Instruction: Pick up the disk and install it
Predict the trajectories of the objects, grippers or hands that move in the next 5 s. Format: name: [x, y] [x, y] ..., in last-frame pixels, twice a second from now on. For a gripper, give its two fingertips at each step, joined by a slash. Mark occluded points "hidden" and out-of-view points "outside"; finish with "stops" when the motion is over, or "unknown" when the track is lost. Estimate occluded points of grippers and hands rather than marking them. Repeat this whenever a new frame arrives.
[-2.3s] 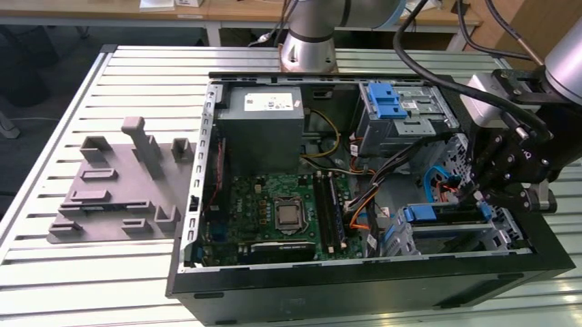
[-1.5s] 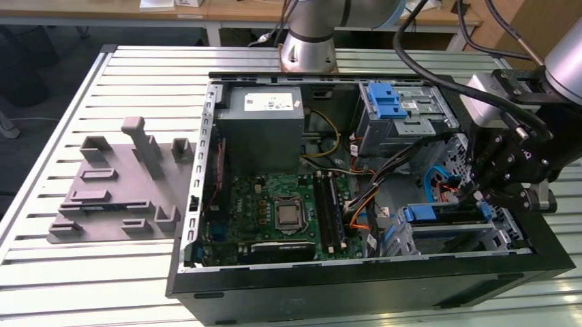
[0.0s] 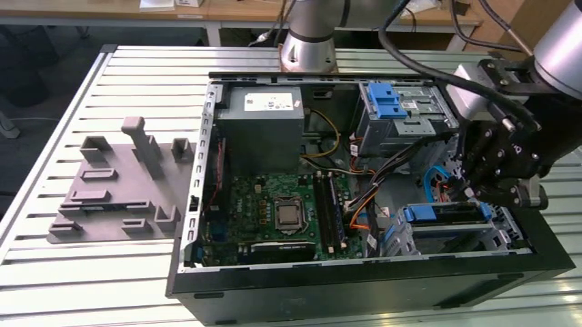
gripper: [458, 196]/[458, 197] [463, 190]/[463, 190] [463, 184]/[463, 185] [459, 174]/[459, 175] [455, 169]/[457, 174] [452, 170]/[457, 180] [449, 173]/[454, 183] [449, 176]/[452, 184] [448, 179]/[450, 182] [446, 182]/[448, 186] [444, 184]/[446, 188]

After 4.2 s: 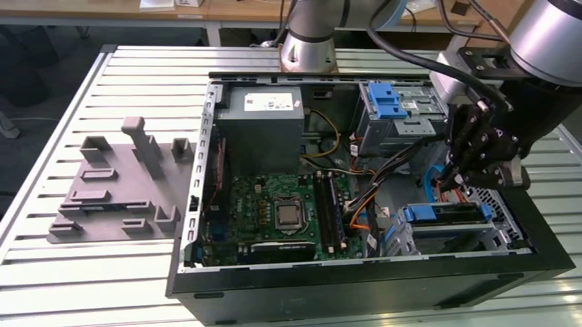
gripper: [448, 180]/[450, 184] [445, 183]/[447, 187] [444, 186]/[446, 190] [445, 192]/[447, 196] [447, 194]/[449, 198] [448, 197]/[450, 202] [448, 199]/[450, 204] stops

